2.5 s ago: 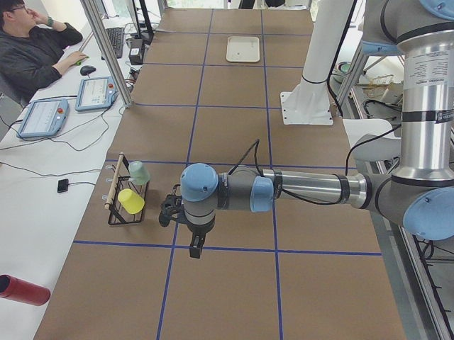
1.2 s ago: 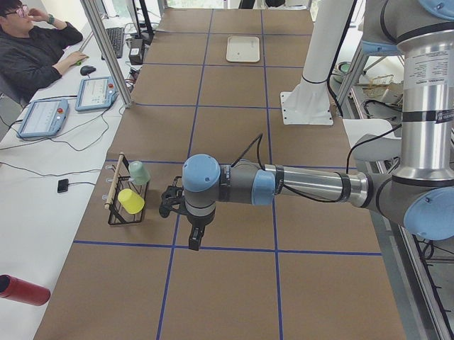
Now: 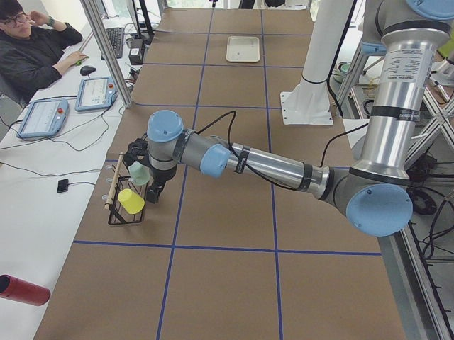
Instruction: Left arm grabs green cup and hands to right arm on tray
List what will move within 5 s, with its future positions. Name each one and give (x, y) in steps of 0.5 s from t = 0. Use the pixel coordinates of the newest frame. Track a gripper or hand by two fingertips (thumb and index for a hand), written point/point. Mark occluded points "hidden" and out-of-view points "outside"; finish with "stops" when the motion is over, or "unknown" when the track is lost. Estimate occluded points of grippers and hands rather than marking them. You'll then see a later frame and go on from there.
robot's left gripper: (155, 200)/(168, 179) (146, 176)/(155, 156) (133, 168)/(140, 150) (130, 172)/(138, 155) (130, 175)/(138, 159) (131, 174)/(139, 159) (133, 175)/(141, 160) (133, 175)/(141, 160) (133, 176)/(141, 161) (133, 176)/(140, 163) (131, 175)/(136, 164)
robot's right gripper: (212, 11)/(209, 6) (207, 17)/(204, 12) stops

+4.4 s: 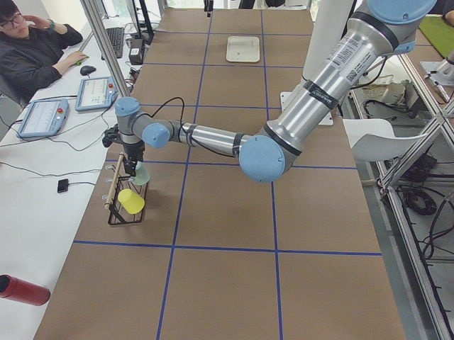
pale green cup: (139, 173) (138, 173) (135, 167) (132, 161) (140, 153) (151, 143) (154, 130) (161, 114) (171, 98) hidden hidden
robot's left gripper: (133, 176)/(140, 162) (132, 175)/(137, 164) (127, 170)/(133, 159) (125, 163)/(131, 152) (134, 154)/(139, 143) (146, 145)/(152, 134) (149, 134)/(152, 121) (158, 119)/(158, 106) (173, 103)/(170, 89) (190, 85)/(186, 71) (210, 70)/(206, 57)
robot's right gripper: (207, 20)/(204, 15) (207, 20)/(204, 15) (207, 20)/(204, 15) (207, 20)/(205, 15) (207, 21)/(205, 16) (207, 21)/(204, 16) (204, 25)/(202, 20) (201, 34)/(200, 31) (203, 35)/(203, 37) (209, 33)/(208, 39) (217, 34)/(216, 45)

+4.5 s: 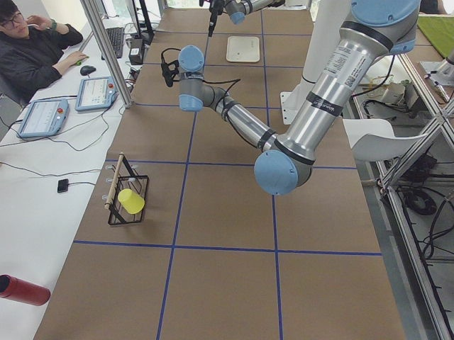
hand on the left: (29, 25)/(23, 19) (30, 26)/(24, 19) (30, 26)/(25, 20) (31, 26)/(26, 20) (31, 26)/(26, 20) (31, 26)/(26, 20) (32, 26)/(27, 18) (33, 20)/(27, 12) stops
robot's left gripper: (191, 84)/(187, 70) (211, 70)/(207, 56) (224, 62)/(219, 48) (229, 55)/(224, 41) (232, 50)/(227, 37) (236, 49)/(231, 36) (240, 48)/(234, 35) stops
robot's right gripper: (209, 33)/(209, 39) (217, 34)/(216, 45) (219, 26)/(219, 42) (228, 24)/(228, 44) (232, 23)/(232, 43) (233, 23)/(233, 44) (234, 24)/(235, 44) (236, 26)/(236, 45) (236, 30)/(236, 41) stops

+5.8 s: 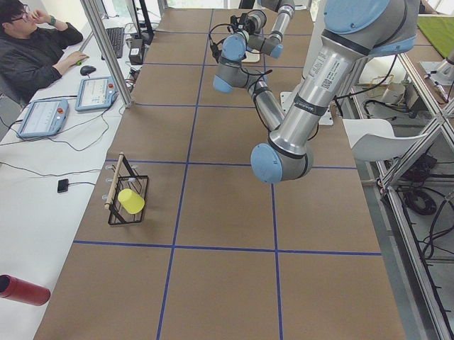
pale green cup: (240, 38) (241, 38) (241, 38) (242, 38) (239, 38) (228, 36) (215, 34) (203, 31) (203, 28) (206, 29) (216, 28)
robot's left gripper: (240, 48)/(235, 35) (241, 50)/(234, 31) (241, 48)/(233, 28) (238, 48)/(231, 28) (233, 49)/(226, 29) (224, 66)/(219, 45) (205, 90)/(204, 69) (183, 120)/(187, 99) (167, 161)/(178, 143) (176, 202)/(189, 184) (193, 234)/(203, 211)
robot's right gripper: (237, 32)/(237, 39) (237, 32)/(237, 38) (238, 35)/(238, 36) (238, 33)/(238, 35) (236, 33)/(236, 34) (224, 39)/(224, 40) (209, 40)/(209, 41) (199, 34)/(199, 34) (200, 31)/(200, 31) (205, 33)/(205, 33) (211, 32)/(211, 32)

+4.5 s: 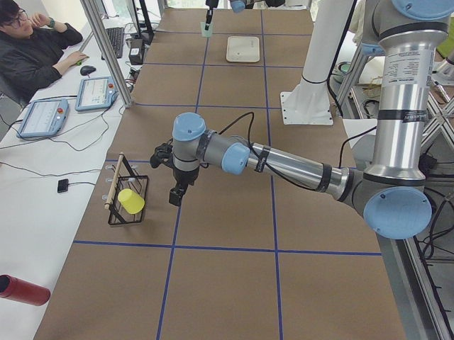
pale green cup: (206, 29) (216, 28) (225, 28) (231, 32) (236, 37) (239, 40) stops
robot's left gripper: (177, 204)/(190, 185) (194, 235)/(203, 212) (203, 247)/(209, 221) (206, 248)/(212, 222) (205, 248)/(212, 221) (205, 248)/(211, 222) (205, 248)/(211, 222) (205, 248)/(211, 222) (205, 250)/(212, 224) stops
robot's right gripper: (205, 33)/(205, 33) (212, 32)/(212, 32) (225, 34)/(224, 33) (233, 39)/(233, 39) (237, 44)/(237, 43) (239, 46)/(237, 43) (238, 45)/(235, 38) (233, 36)/(230, 29) (227, 22)/(223, 14) (227, 10)/(225, 4) (229, 6)/outside

